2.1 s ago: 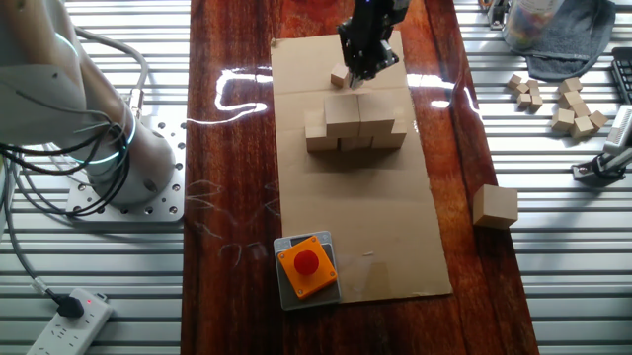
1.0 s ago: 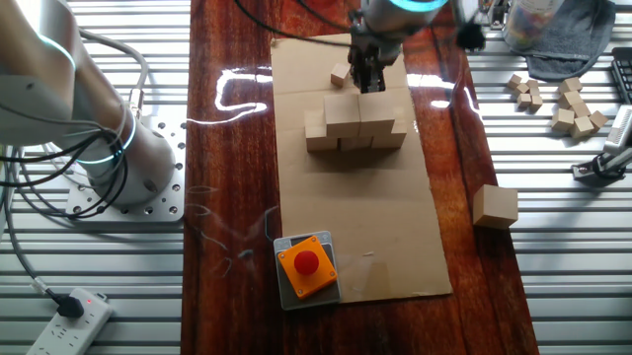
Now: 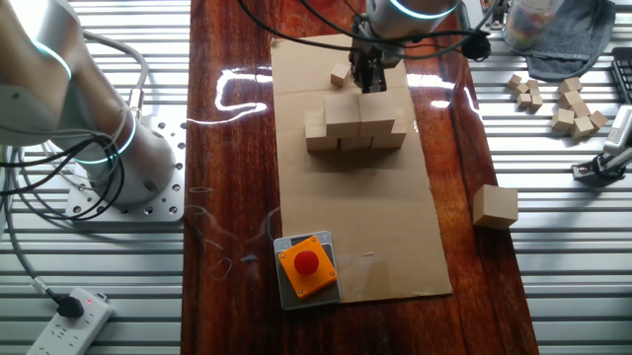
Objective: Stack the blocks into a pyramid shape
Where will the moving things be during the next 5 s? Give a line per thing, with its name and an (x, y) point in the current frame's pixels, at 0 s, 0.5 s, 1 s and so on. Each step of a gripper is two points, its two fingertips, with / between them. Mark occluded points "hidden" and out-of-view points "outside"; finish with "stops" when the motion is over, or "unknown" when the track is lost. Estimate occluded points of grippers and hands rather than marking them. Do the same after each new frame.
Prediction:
gripper: (355, 78)/(355, 78) (355, 78)/(355, 78) (355, 78)/(355, 78) (355, 78)/(355, 78) (357, 78)/(357, 78) (356, 78)/(356, 78) (358, 84)/(358, 84) (366, 88)/(366, 88) (358, 75)/(358, 75) (350, 64)/(350, 64) (349, 62)/(349, 62)

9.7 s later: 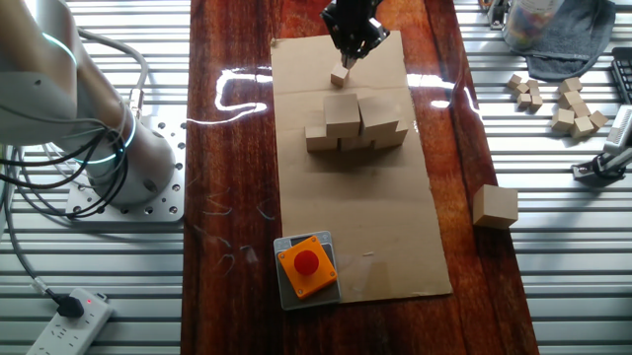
gripper: (349, 65)/(349, 65) (350, 65)/(350, 65) (349, 65)/(349, 65) (349, 65)/(349, 65) (349, 65)/(349, 65) (354, 78)/(354, 78) (368, 114)/(368, 114) (389, 152)/(389, 152) (399, 180)/(399, 180) (402, 199)/(402, 199) (400, 201)/(400, 201)

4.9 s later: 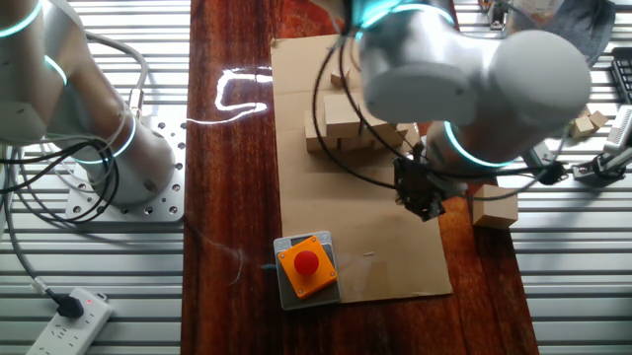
gripper: (401, 201)/(401, 201) (396, 204)/(396, 204) (396, 204)/(396, 204) (397, 203)/(397, 203) (397, 203)/(397, 203) (397, 205)/(397, 205) (397, 206)/(397, 206) (398, 206)/(398, 206) (417, 216)/(417, 216) (446, 221)/(446, 221) (454, 226)/(454, 226)

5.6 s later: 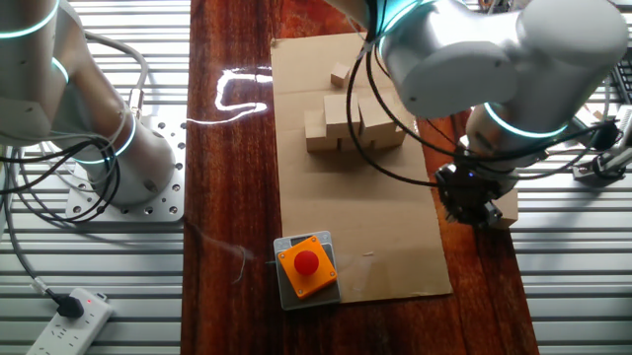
gripper: (451, 218)/(451, 218) (450, 219)/(450, 219) (451, 219)/(451, 219) (450, 219)/(450, 219) (453, 218)/(453, 218) (467, 219)/(467, 219) (466, 222)/(473, 227) (470, 217)/(497, 235) (471, 205)/(520, 238) (469, 198)/(516, 230) (469, 199)/(518, 229)

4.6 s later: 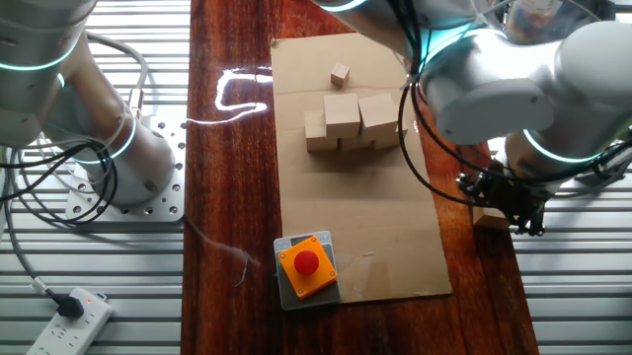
gripper: (468, 198)/(516, 230) (469, 200)/(519, 228) (467, 202)/(521, 222) (471, 209)/(527, 226) (470, 201)/(524, 221) (469, 204)/(523, 223) (472, 206)/(521, 223) (478, 208)/(513, 221) (479, 212)/(512, 229) (471, 211)/(501, 233) (471, 211)/(502, 233)

